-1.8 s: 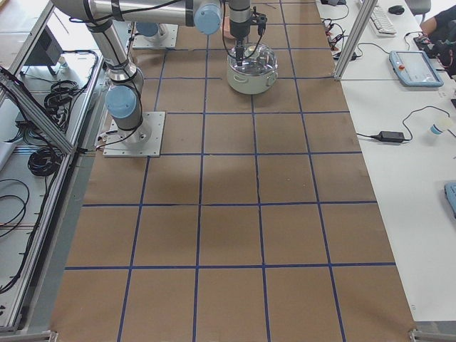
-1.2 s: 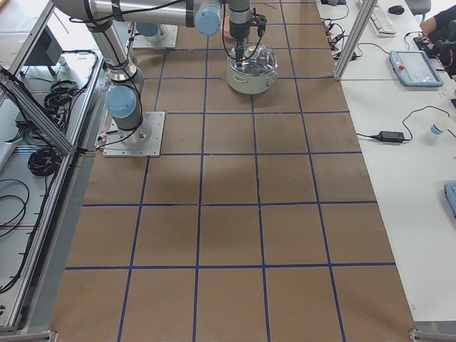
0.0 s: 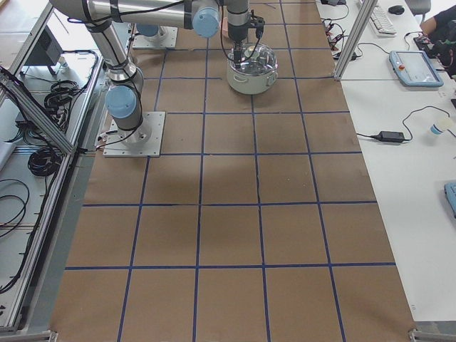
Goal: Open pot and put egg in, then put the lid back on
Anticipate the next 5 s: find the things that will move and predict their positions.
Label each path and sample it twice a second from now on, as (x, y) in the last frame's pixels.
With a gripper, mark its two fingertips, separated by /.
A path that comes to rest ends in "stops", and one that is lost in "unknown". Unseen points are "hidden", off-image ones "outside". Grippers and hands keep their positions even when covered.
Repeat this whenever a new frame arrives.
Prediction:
robot's left gripper: outside outside outside/(227, 0) (228, 5)/(227, 13) (230, 10)/(229, 18) (230, 14)/(227, 21) (232, 17)/(226, 24) (234, 20)/(224, 26) (238, 23)/(227, 28) stops

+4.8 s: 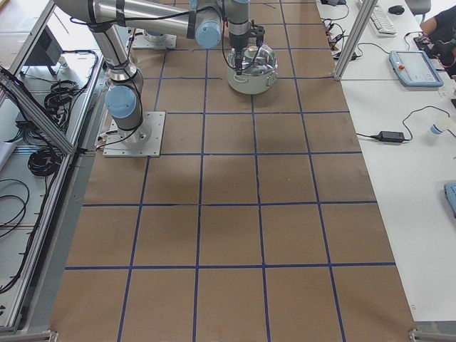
robot's left gripper: (240, 26)/(227, 29) (239, 27)/(226, 31) (238, 31)/(226, 34) (238, 32)/(225, 35) (238, 33)/(225, 36) (239, 31)/(226, 34) (241, 30)/(228, 33) (240, 31)/(228, 34) (239, 32)/(228, 35) stops

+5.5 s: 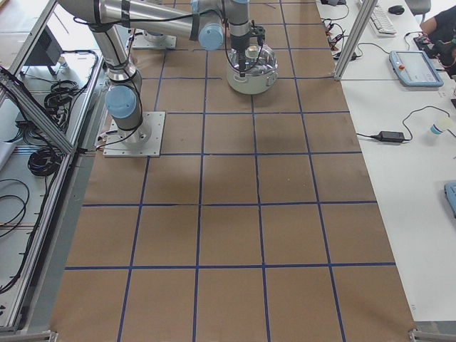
robot's left gripper: (236, 33)/(230, 35) (236, 26)/(230, 27) (237, 16)/(231, 18) (238, 14)/(233, 17) (242, 11)/(238, 15) (243, 13)/(241, 17) (243, 18)/(242, 22) stops
robot's right gripper: (241, 65)/(243, 78) (241, 65)/(242, 78) (242, 64)/(243, 78) (245, 63)/(246, 76) (249, 60)/(250, 74) (251, 58)/(251, 72) (253, 58)/(252, 72) (251, 57)/(250, 72) stops

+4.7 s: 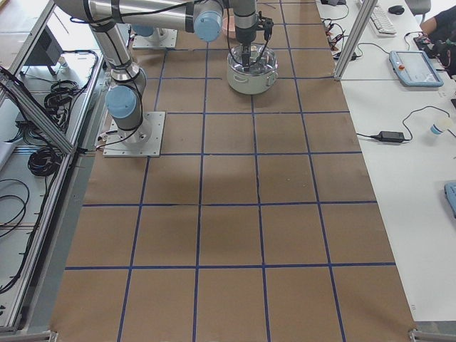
glass pot lid: (252, 59) (252, 59) (252, 59) (252, 59) (252, 59) (252, 59) (252, 59) (252, 59) (253, 60) (254, 66) (255, 71)
robot's right gripper: (248, 57)/(247, 72) (248, 56)/(247, 71) (250, 51)/(248, 66) (251, 46)/(249, 59) (253, 46)/(251, 59) (254, 46)/(252, 59) (252, 46)/(250, 58) (251, 50)/(250, 58) (253, 51)/(252, 58) (255, 54)/(254, 61) (255, 61)/(255, 68)

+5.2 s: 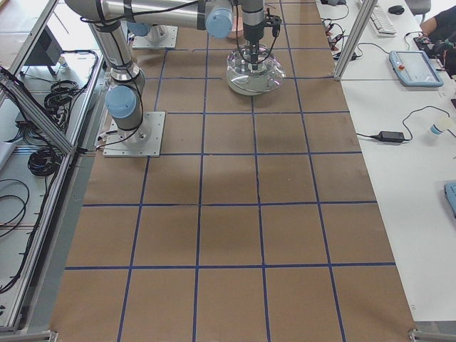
glass pot lid: (256, 73) (257, 77) (256, 78) (256, 79) (255, 79) (255, 79) (255, 77) (254, 70) (254, 62) (252, 59) (251, 57)
robot's left gripper: (252, 31)/(252, 35) (257, 46)/(256, 51) (261, 56)/(260, 61) (262, 62)/(261, 67) (262, 64)/(261, 69) (264, 59)/(262, 66) (263, 45)/(261, 54) (251, 11)/(249, 21) outside outside outside
robot's right gripper: (256, 63)/(256, 71) (256, 67)/(256, 74) (257, 67)/(257, 75) (255, 67)/(255, 76) (255, 67)/(255, 76) (254, 68)/(255, 76) (254, 67)/(254, 75) (250, 64)/(251, 71) (253, 53)/(252, 60) (252, 49)/(251, 56) (250, 49)/(248, 56)

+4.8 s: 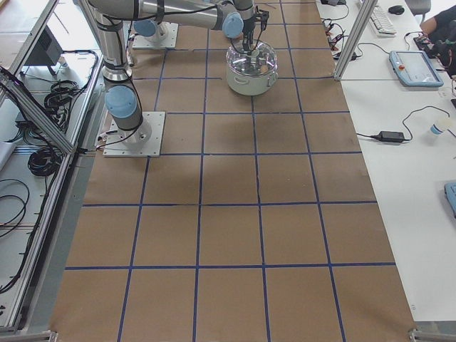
robot's right gripper: (251, 49)/(249, 56) (250, 49)/(248, 56) (249, 48)/(247, 55) (249, 49)/(247, 56) (249, 49)/(248, 56) (250, 49)/(248, 56) (250, 49)/(248, 56) (250, 50)/(248, 57) (250, 49)/(248, 57) (254, 48)/(253, 57) (258, 49)/(256, 62)

